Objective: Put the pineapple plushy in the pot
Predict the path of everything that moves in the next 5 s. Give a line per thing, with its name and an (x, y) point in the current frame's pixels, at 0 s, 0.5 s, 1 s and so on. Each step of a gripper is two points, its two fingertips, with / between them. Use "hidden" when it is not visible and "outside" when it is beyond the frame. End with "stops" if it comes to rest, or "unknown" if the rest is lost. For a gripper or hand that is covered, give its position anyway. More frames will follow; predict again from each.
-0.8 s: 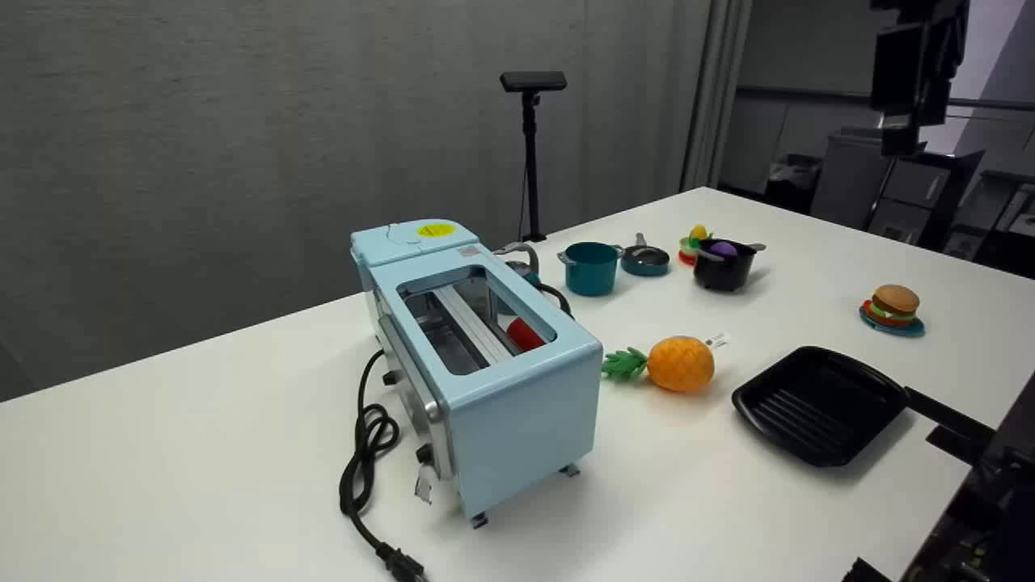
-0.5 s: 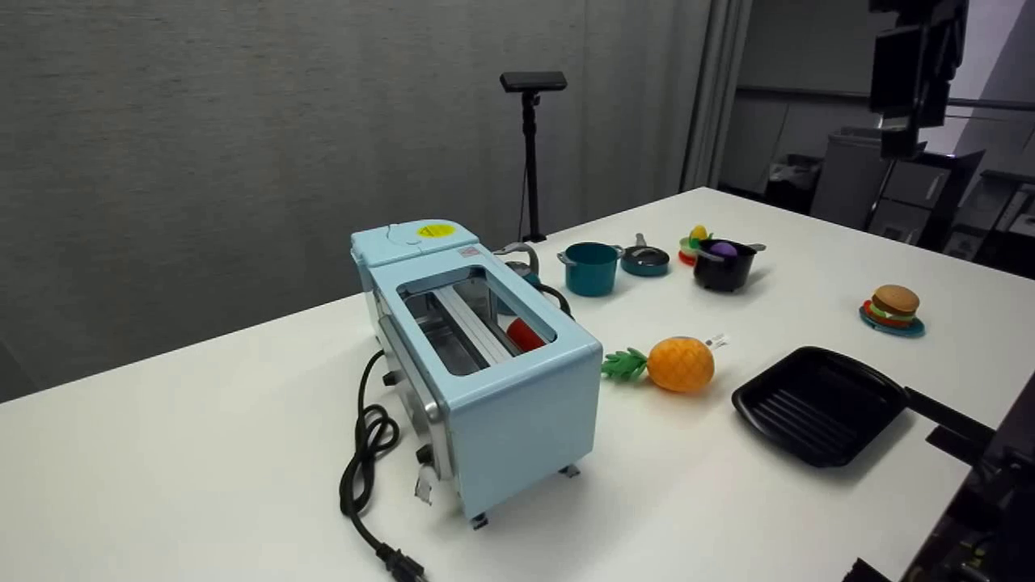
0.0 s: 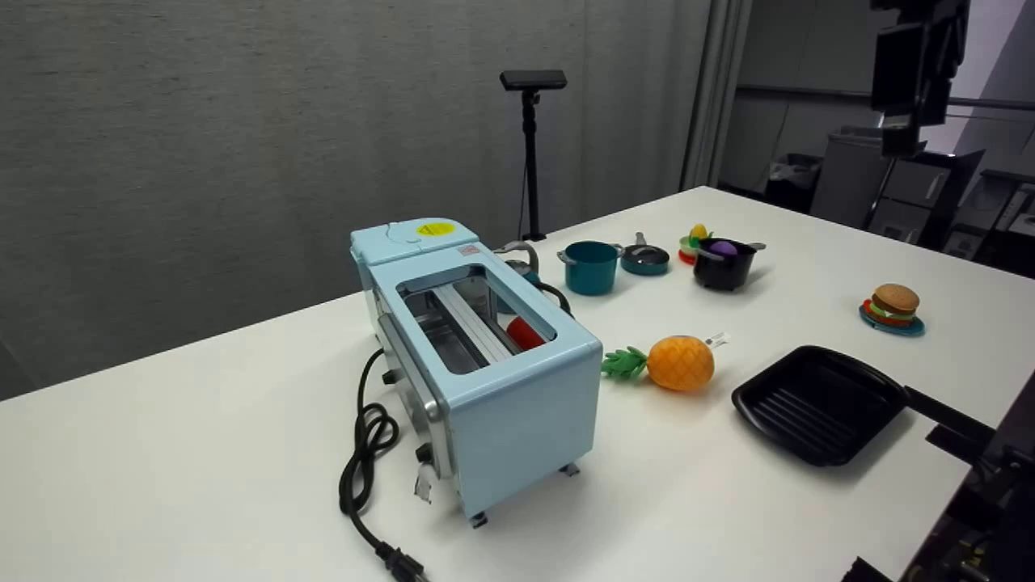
gripper: (928, 122)/(898, 153) (928, 122)/(898, 153) (928, 122)/(898, 153) (925, 123)/(896, 153) (883, 136)/(852, 165) (824, 175)/(793, 205) (800, 221)/(768, 255) (796, 221)/(763, 254) (795, 222)/(762, 255) (764, 248)/(732, 278) (723, 312)/(695, 342)

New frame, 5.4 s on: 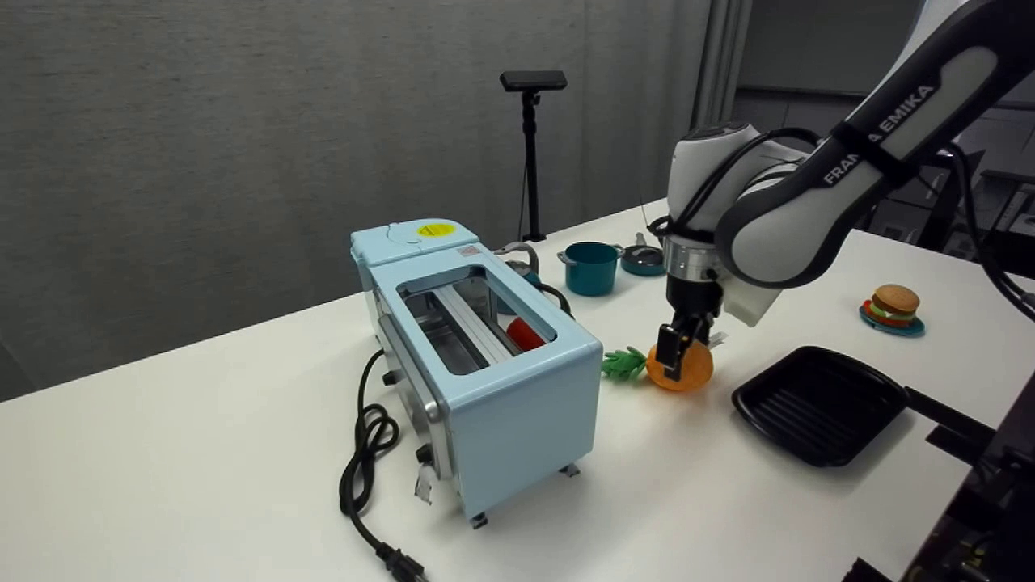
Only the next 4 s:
pineapple plushy: (668, 364) (655, 356) (657, 320) (666, 269) (692, 224) (722, 206) (733, 210) (725, 222) (716, 238)
gripper: (698, 344)/(672, 376) (673, 350)/(656, 372) (664, 325)/(656, 332) (676, 270)/(668, 275) (709, 220)/(699, 223) (745, 206)/(734, 207) (750, 214)/(739, 215) (757, 214)/(724, 217) (756, 208)/(711, 212)

